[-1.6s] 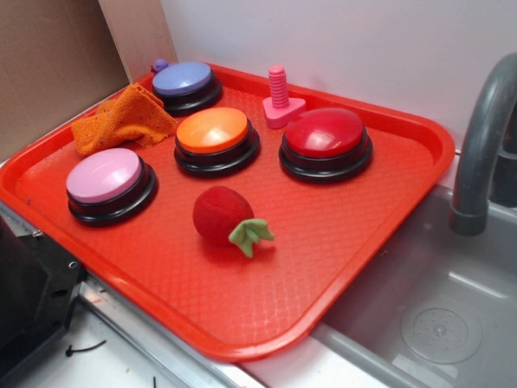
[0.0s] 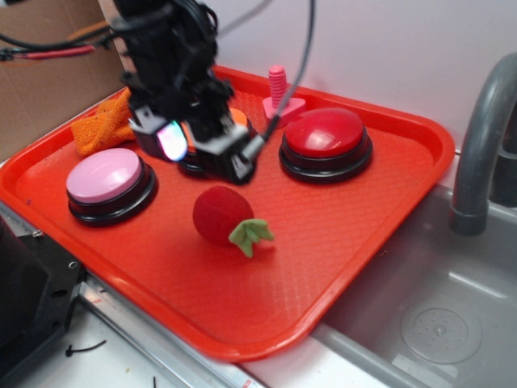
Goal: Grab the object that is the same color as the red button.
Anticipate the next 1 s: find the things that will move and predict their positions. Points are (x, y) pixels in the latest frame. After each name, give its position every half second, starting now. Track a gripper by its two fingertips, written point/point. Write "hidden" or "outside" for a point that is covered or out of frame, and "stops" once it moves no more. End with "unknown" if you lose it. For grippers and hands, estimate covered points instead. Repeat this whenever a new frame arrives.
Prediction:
red plush strawberry: (229, 219) (222, 217) (212, 213)
robot's right gripper: (180, 159)/(232, 172) (212, 220)/(268, 241) (213, 222)/(257, 237)

